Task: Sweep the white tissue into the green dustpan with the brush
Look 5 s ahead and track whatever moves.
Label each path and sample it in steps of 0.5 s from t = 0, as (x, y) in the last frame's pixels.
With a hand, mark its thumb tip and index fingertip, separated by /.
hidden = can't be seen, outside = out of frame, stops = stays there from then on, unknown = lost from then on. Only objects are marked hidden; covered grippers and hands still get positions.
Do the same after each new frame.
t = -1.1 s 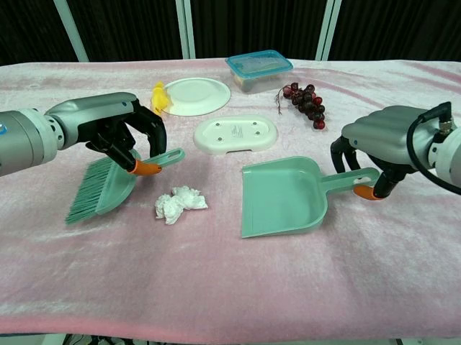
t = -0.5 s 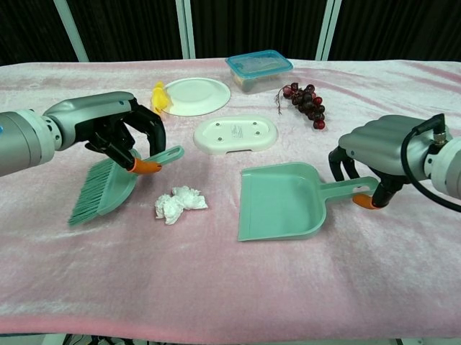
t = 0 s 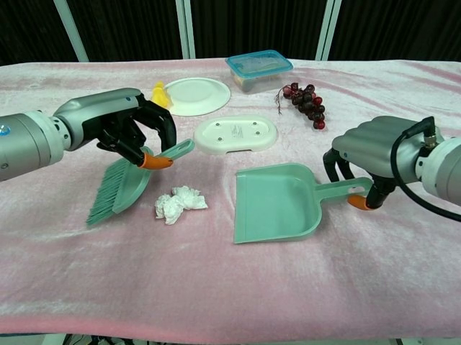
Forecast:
green hand brush: (130, 180) (151, 189) (203, 186) (252, 170) (225, 167) (238, 191) (296, 173) (284, 150) (219, 139) (164, 141) (136, 145)
green dustpan: (285, 202) (284, 196) (290, 191) (293, 194) (291, 201) (294, 202) (295, 206) (297, 206) (296, 208) (299, 210) (305, 211)
crumpled white tissue: (179, 203) (179, 203) (205, 198) (238, 198) (237, 197) (243, 196) (284, 193) (282, 195) (282, 196) (285, 198) (290, 201)
left robot hand: (171, 162)/(171, 150) (192, 170)/(192, 158) (247, 166)/(245, 154) (299, 144)/(295, 132) (271, 143)/(267, 130) (284, 168)/(281, 156) (349, 149)/(344, 137) (335, 120)/(329, 106) (265, 113)/(261, 101) (207, 120)/(206, 108) (179, 125)/(177, 113)
right robot hand: (349, 200)/(335, 182) (347, 191)/(333, 174) (353, 188)/(340, 172) (359, 191)/(344, 175) (357, 200)/(342, 182) (359, 198)/(344, 181) (362, 203)/(346, 185) (364, 202)/(348, 184) (363, 205)/(348, 187) (366, 208)/(350, 190) (371, 208)/(355, 191)

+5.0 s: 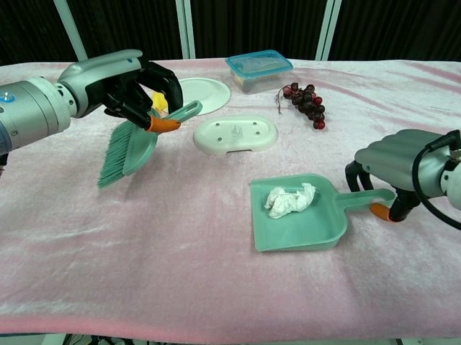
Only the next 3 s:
green hand brush: (136, 145) (120, 148) (80, 159) (48, 190) (59, 202) stops
left robot hand: (179, 125)/(177, 113) (165, 131)/(164, 119) (132, 153)/(134, 139) (102, 186)/(107, 169) (87, 186)/(106, 152) (77, 174)/(104, 126) outside
right robot hand: (371, 208)/(355, 191) (382, 210)/(347, 174) (392, 203)/(353, 159) (398, 200)/(359, 156) (415, 198)/(371, 145) (438, 194)/(385, 129) outside

